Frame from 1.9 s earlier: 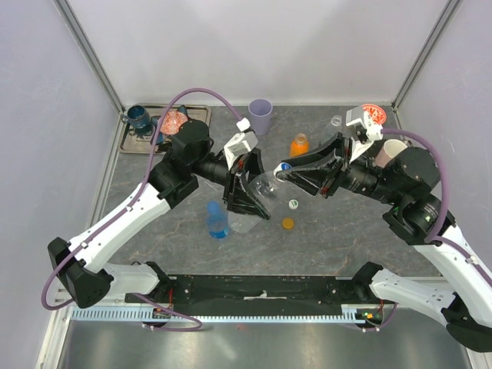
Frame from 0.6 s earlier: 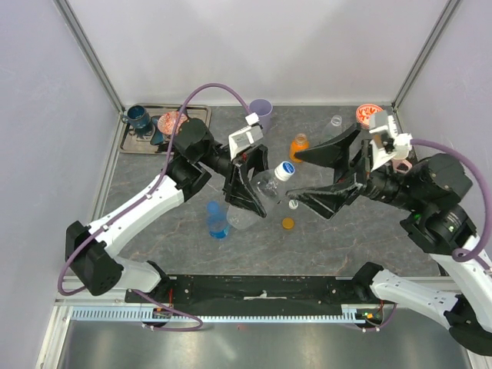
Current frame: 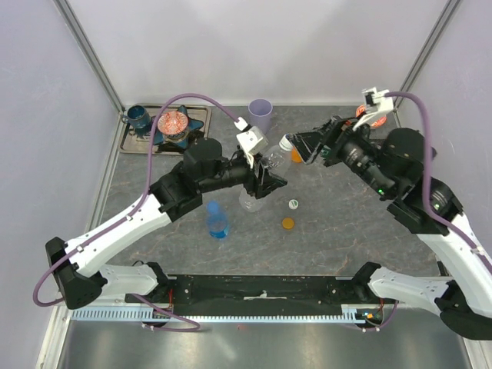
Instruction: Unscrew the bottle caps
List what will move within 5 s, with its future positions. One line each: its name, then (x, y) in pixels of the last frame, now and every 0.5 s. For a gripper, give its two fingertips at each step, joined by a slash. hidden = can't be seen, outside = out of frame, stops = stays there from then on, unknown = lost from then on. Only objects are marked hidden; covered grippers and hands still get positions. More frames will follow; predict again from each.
clear plastic bottle: (266, 175) (258, 173) (257, 174) (257, 178) (256, 188) (253, 208) (252, 210) (255, 206) (260, 192) (261, 174) (257, 173)
white cap with blue top: (287, 141) (279, 138) (279, 140) (280, 145) (281, 159) (282, 184) (282, 188) (285, 181) (286, 162) (283, 143) (279, 140)
robot's left gripper: (277, 166)/(286, 180) (266, 159)/(279, 172) (266, 159)/(279, 173) (267, 162)/(280, 176) (278, 187)/(276, 205) (278, 212)/(263, 226) (276, 216)/(260, 228) (277, 212)/(264, 224) (282, 184)/(281, 200) (267, 158)/(279, 173) (264, 157)/(278, 171)
robot's right gripper: (291, 133)/(314, 128) (282, 133)/(300, 132) (276, 135)/(289, 134) (278, 138)/(285, 137) (276, 164)/(279, 157) (277, 191)/(277, 180) (277, 198)/(275, 185) (280, 202)/(279, 167) (287, 138)/(305, 127) (287, 133)/(307, 131) (274, 133)/(292, 132)

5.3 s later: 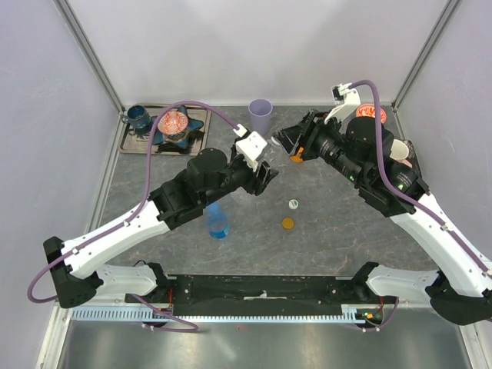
clear plastic bottle: (254, 173) (256, 174) (258, 184) (259, 205) (253, 209) (254, 202) (258, 186) (257, 170) (254, 167) stops
white cap with blue top: (277, 139) (278, 140) (282, 152) (285, 178) (282, 189) (283, 179) (283, 156) (278, 137) (274, 133) stops
robot's left gripper: (264, 157)/(278, 171) (264, 158)/(278, 172) (278, 175)/(283, 193) (284, 208)/(270, 224) (279, 214)/(262, 228) (280, 206)/(265, 219) (281, 184)/(278, 199) (271, 160)/(280, 176) (263, 152)/(276, 167) stops
robot's right gripper: (277, 131)/(288, 130) (275, 133)/(282, 132) (279, 152)/(284, 146) (280, 182)/(280, 171) (278, 197)/(275, 185) (279, 194)/(278, 168) (288, 154)/(300, 131) (280, 130)/(299, 126) (273, 126)/(291, 125) (272, 126)/(286, 125) (274, 127)/(278, 127)

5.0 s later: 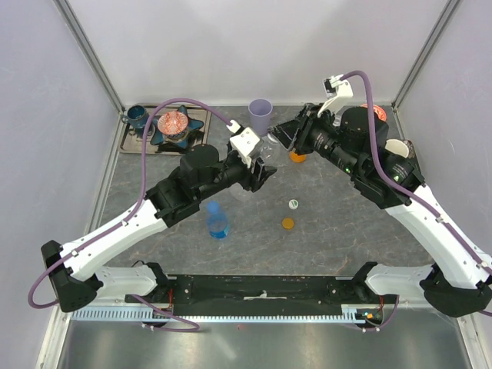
clear plastic bottle: (253, 168) (251, 172) (245, 190) (244, 196) (246, 195) (248, 192) (251, 187) (255, 179) (255, 177) stops
white cap with blue top: (274, 135) (271, 141) (271, 158) (272, 168) (272, 168) (273, 163) (275, 157) (278, 146) (278, 143) (277, 142) (280, 168)
robot's left gripper: (263, 154)/(276, 168) (264, 158)/(273, 174) (269, 189)/(258, 203) (267, 196)/(254, 211) (269, 197)/(255, 212) (273, 191)/(260, 206) (272, 190)/(260, 206) (276, 175)/(271, 191) (275, 171)/(272, 187) (273, 173)/(270, 188) (271, 170)/(269, 185)
robot's right gripper: (273, 127)/(279, 127) (269, 135)/(275, 132) (266, 159)/(268, 151) (268, 173)/(268, 164) (269, 180)/(268, 170) (270, 167)/(270, 159) (269, 162)/(269, 155) (274, 146)/(278, 140) (274, 140)/(278, 135) (271, 143)/(277, 136) (270, 145)/(279, 135)

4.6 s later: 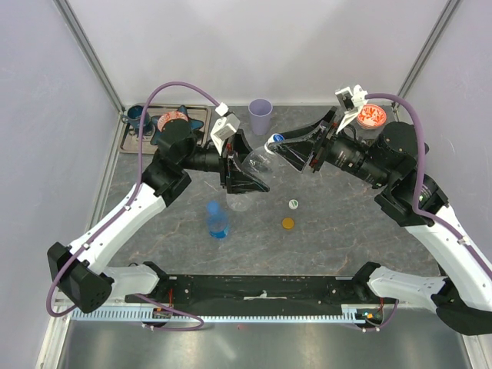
clear plastic bottle: (252, 176) (251, 175) (251, 172) (249, 168) (248, 169) (253, 175) (261, 171) (289, 158) (310, 164) hidden hidden
white cap with blue top: (276, 141) (281, 178) (301, 214) (329, 237) (333, 241) stops
robot's left gripper: (271, 171)/(269, 187) (271, 170)/(269, 185) (271, 169)/(269, 184) (262, 158)/(268, 171) (259, 162)/(265, 174) (268, 171)/(273, 183) (262, 164)/(272, 184) (234, 139)/(257, 152) (213, 158)/(236, 172) (209, 172)/(230, 185) (210, 174)/(232, 186)
robot's right gripper: (271, 144)/(278, 135) (270, 145)/(279, 135) (271, 144)/(279, 135) (292, 136)/(308, 133) (284, 142)/(307, 136) (265, 146)/(276, 142) (273, 144)/(275, 143) (317, 123)/(322, 123) (317, 142)/(322, 143) (321, 143)/(326, 144) (313, 149)/(330, 152)

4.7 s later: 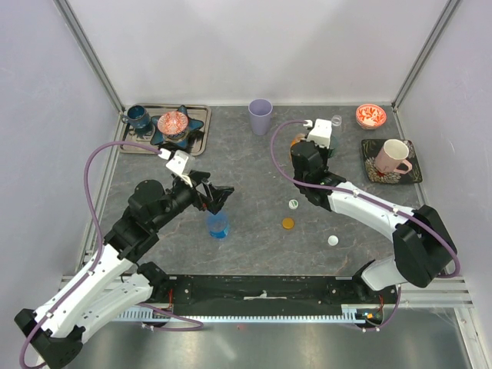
blue-labelled bottle with blue cap: (218, 221) (218, 221) (218, 221) (218, 221) (218, 221) (221, 217) (242, 195) (265, 189) (253, 194) (246, 196) (248, 195)
robot's left gripper: (210, 174)/(232, 186) (212, 174)/(233, 187) (212, 174)/(234, 187) (173, 165)/(201, 165) (136, 178)/(166, 170) (137, 183)/(167, 176) (148, 176)/(177, 170) (233, 140)/(246, 154) (262, 169)/(258, 191) (267, 180)/(263, 202) (268, 185)/(267, 200)
robot's right gripper: (320, 146)/(325, 146) (311, 150)/(331, 153) (311, 148)/(334, 151) (260, 156)/(283, 150) (205, 206)/(225, 190) (206, 206)/(218, 197) (232, 188)/(241, 183) (277, 160)/(286, 159) (265, 160)/(273, 158) (257, 156)/(263, 154) (256, 157)/(265, 154)

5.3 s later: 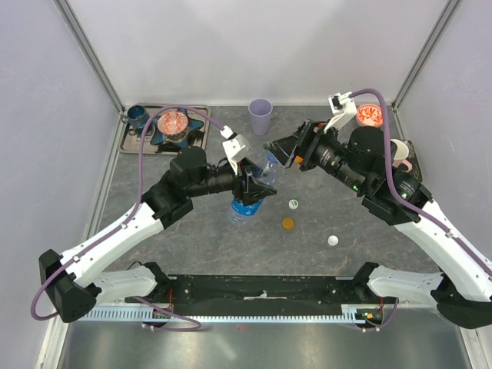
blue-labelled bottle with blue cap: (254, 191) (249, 178) (247, 176) (246, 180) (245, 198) (241, 215) (241, 217) (244, 213) (250, 198) (256, 178) (251, 174)
robot's left gripper: (269, 174)/(276, 189) (257, 160)/(271, 173) (255, 159)/(269, 172) (255, 164)/(269, 178) (268, 187)/(266, 206) (265, 215)/(251, 233) (265, 216)/(252, 233) (268, 209)/(260, 226) (269, 191)/(268, 208) (263, 161)/(276, 176) (257, 156)/(273, 169)
robot's right gripper: (267, 143)/(284, 141) (265, 139)/(282, 140) (263, 138)/(272, 139) (264, 144)/(271, 143) (264, 166)/(267, 159) (263, 198)/(261, 187) (263, 198)/(262, 187) (257, 200)/(259, 181) (259, 182)/(267, 154) (272, 128)/(297, 125) (259, 128)/(282, 128)

